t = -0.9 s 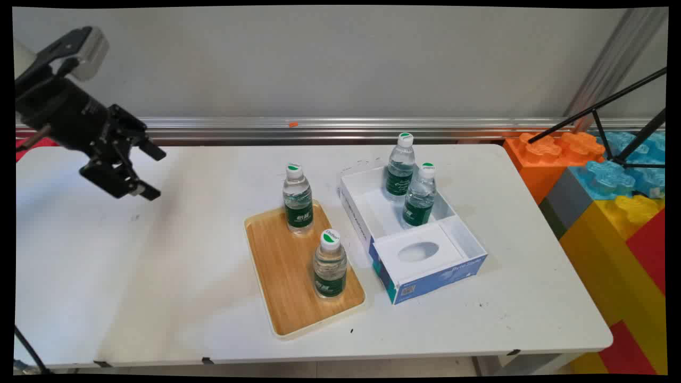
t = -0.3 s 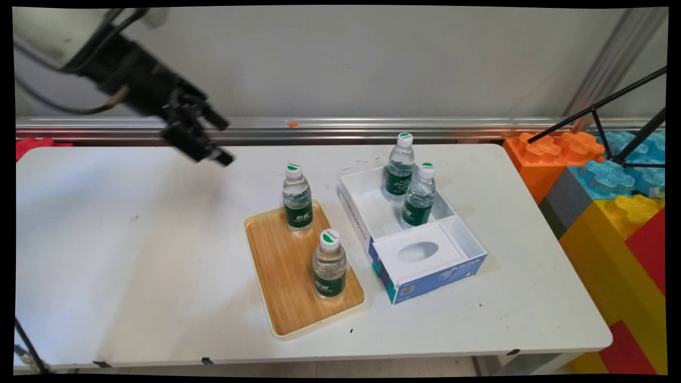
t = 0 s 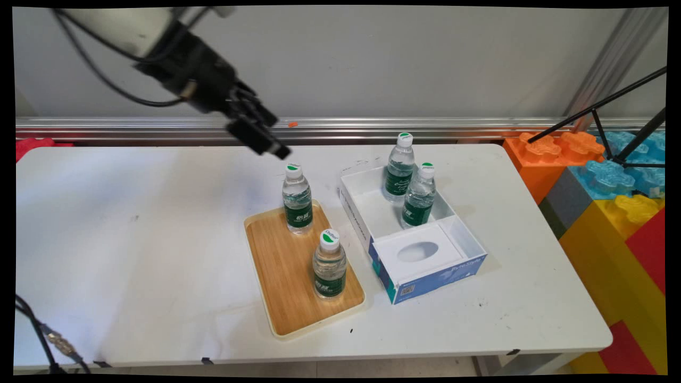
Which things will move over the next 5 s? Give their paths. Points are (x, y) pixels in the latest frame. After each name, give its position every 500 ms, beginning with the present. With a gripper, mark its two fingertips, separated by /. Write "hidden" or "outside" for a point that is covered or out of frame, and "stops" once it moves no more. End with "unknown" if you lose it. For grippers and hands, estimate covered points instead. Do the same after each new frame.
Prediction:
water bottle with green label: (419, 199) (419, 199) (419, 199) (419, 199) (419, 199) (419, 199) (419, 199) (421, 199) (425, 196) (430, 166) (406, 118)
black robot gripper: (286, 154)/(276, 122) (344, 171)/(327, 143) (373, 186)/(356, 159) (397, 196)/(383, 169) (414, 203)/(403, 176) (423, 200)/(414, 176) (429, 201)/(422, 178) (434, 201)/(429, 181) (438, 196)/(433, 179) (445, 165)/(439, 149) (424, 115)/(417, 98)

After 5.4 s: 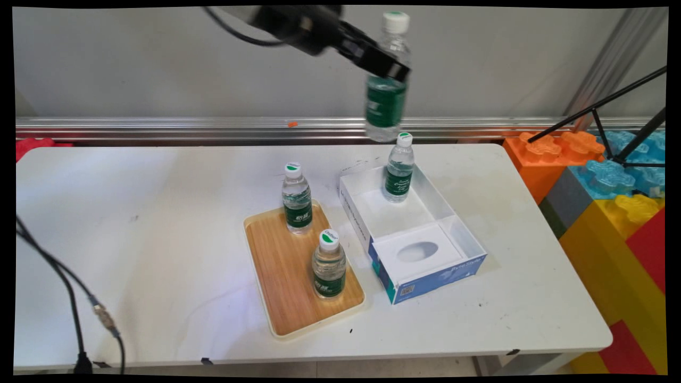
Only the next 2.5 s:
water bottle with green label: (387, 80) (305, 94) (246, 140) (231, 173) (237, 191) (242, 205)
black robot gripper: (406, 74)/(399, 57) (317, 91)/(316, 68) (253, 141)/(257, 116) (235, 174)/(240, 149) (241, 192)/(245, 167) (246, 206)/(249, 182)

